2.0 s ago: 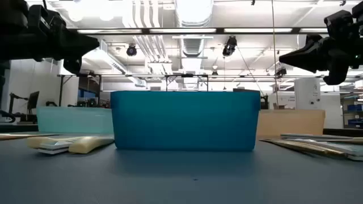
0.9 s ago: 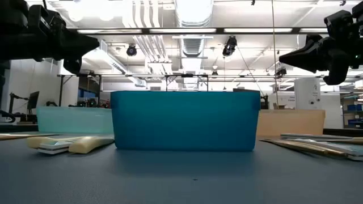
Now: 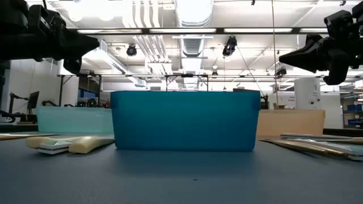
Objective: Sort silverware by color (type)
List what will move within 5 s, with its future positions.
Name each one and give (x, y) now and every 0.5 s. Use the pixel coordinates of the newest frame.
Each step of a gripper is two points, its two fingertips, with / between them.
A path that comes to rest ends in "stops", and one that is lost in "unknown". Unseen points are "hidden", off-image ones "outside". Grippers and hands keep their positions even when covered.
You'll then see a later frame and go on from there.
robot's left gripper: (99, 45)/(98, 43) (99, 45)/(98, 43) (86, 3)/(85, 0) outside outside outside (129, 22)/(129, 21) (131, 19)/(131, 18) (132, 15)/(131, 13) stops
robot's right gripper: (277, 72)/(277, 72) (277, 70)/(277, 69) (275, 55)/(275, 55) (277, 37)/(277, 37) (257, 30)/(257, 30) (242, 48)/(242, 48) (279, 82)/(279, 82) (308, 97)/(308, 97) (284, 108)/(284, 108) (309, 120)/(309, 120) (320, 118)/(320, 118)

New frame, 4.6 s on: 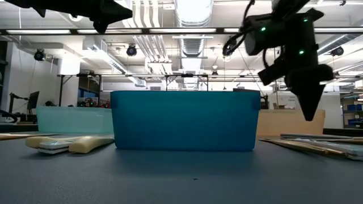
silver table knife: (316, 137) (316, 137) (316, 137) (316, 137) (317, 137) (317, 137) (313, 130) (301, 104) (261, 61) (228, 28) (219, 21)
robot's left gripper: (132, 15)/(132, 14) (132, 14)/(132, 13) (132, 15)/(132, 14) (132, 15)/(132, 14) (132, 15)/(132, 14) (132, 15)/(132, 14) (132, 15)/(132, 14) (133, 14)/(133, 12) (134, 8)/(134, 6) outside outside
robot's right gripper: (312, 119)/(312, 119) (321, 117)/(321, 117) (322, 123)/(325, 123) (319, 132)/(323, 132) (320, 140)/(322, 139) (320, 141)/(321, 140) (316, 135)/(316, 135) (288, 101)/(288, 102) (243, 49)/(243, 50) outside (227, 2)/(227, 2)

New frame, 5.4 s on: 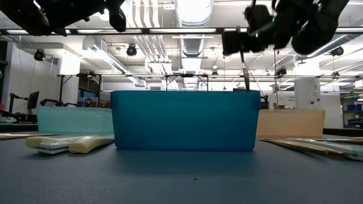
silver table knife: (243, 62) (246, 84) (253, 93) (253, 94) (250, 96) (249, 99) hidden hidden hidden hidden hidden
robot's left gripper: outside outside outside outside outside outside outside outside outside outside (138, 5)/(139, 5)
robot's right gripper: (239, 50)/(240, 50) (244, 71)/(244, 71) (251, 79)/(252, 79) (251, 81)/(252, 81) (247, 83)/(248, 83) (246, 86)/(249, 85) (245, 86)/(249, 85) (246, 85)/(246, 85) (242, 75)/(242, 75) (227, 70)/(227, 70) (212, 75)/(212, 75)

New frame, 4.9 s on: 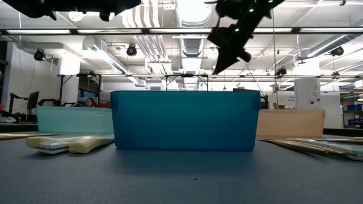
robot's left gripper: (139, 2)/(139, 2) (130, 20)/(131, 20) (129, 25)/(130, 25) stops
robot's right gripper: (215, 73)/(215, 73) (193, 91)/(193, 91) (190, 112)/(190, 112) (192, 119)/(193, 119) (193, 124)/(194, 123) (192, 130)/(193, 130) (193, 138)/(193, 138) (192, 112)/(192, 112) (213, 79)/(213, 79) (248, 91)/(248, 91) (256, 106)/(256, 106)

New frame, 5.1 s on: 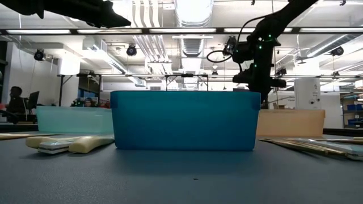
silver table knife: (272, 102) (275, 108) (278, 108) (286, 99) (282, 96) (275, 102) hidden hidden hidden hidden hidden
robot's right gripper: (256, 106)/(256, 106) (263, 110)/(263, 110) (265, 111)/(266, 111) (274, 105)/(274, 105) (274, 100)/(274, 100) (275, 102)/(274, 102) (268, 108)/(261, 108) (249, 94)/(248, 91) (264, 103)/(264, 103) (280, 113)/(280, 113) (277, 125)/(277, 125)

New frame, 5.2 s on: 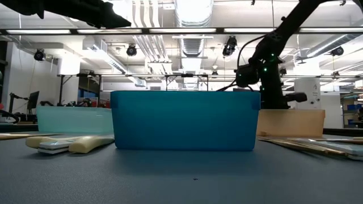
robot's left gripper: (129, 24)/(130, 24) (129, 24)/(130, 24) (129, 24)/(130, 24) (129, 24)/(130, 24) (129, 28)/(130, 28) (129, 7)/(130, 7) (129, 8)/(130, 8) (121, 14)/(122, 14) (116, 14)/(117, 15) stops
robot's right gripper: (278, 127)/(278, 127) (274, 131)/(274, 131) (266, 126)/(266, 126) (268, 127)/(268, 127) (254, 98)/(254, 98) (257, 80)/(257, 80) (258, 103)/(258, 103) (263, 120)/(263, 120) (270, 129)/(270, 129) (265, 129)/(265, 129) (263, 130)/(263, 130)

